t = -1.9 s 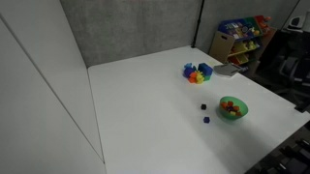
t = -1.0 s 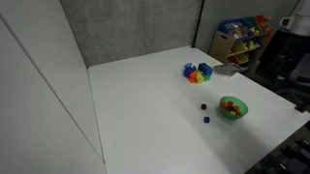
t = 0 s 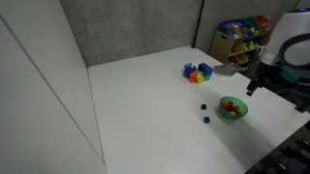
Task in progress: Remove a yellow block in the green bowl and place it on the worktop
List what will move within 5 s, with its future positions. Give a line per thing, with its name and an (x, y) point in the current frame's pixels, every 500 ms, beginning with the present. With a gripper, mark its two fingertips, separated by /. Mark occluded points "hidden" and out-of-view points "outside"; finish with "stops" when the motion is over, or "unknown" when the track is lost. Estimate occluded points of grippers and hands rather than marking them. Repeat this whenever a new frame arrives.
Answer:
gripper: (260, 88)/(250, 95) (250, 97)/(240, 103) (243, 102)/(233, 107) (243, 105)/(231, 109) (243, 107)/(230, 108) (242, 110)/(226, 108) (245, 114)/(229, 111) (245, 115)/(229, 112) (244, 116)/(228, 113) (245, 116)/(228, 113) (241, 117)/(231, 115)

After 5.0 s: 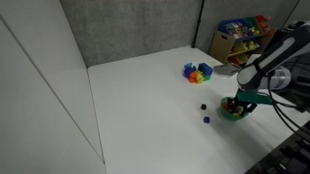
yellow block: (236, 115) (236, 115) (234, 112) (230, 108) (225, 109) (220, 113) (217, 115) (213, 117) (212, 118) (212, 119) (214, 119)
gripper: (241, 117)/(231, 115) (239, 117)/(232, 115) (238, 114)/(231, 112) (234, 107)/(227, 106) (226, 109)/(220, 110) (222, 112)/(217, 114) (218, 112)/(213, 116) (215, 114)/(210, 117) (214, 113)/(207, 117) (216, 109)/(205, 116) (221, 99)/(209, 106)

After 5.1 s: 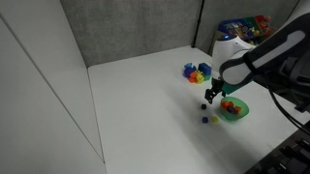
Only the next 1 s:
gripper: (224, 96)/(211, 103) (243, 83)/(231, 89) (266, 64)/(253, 70)

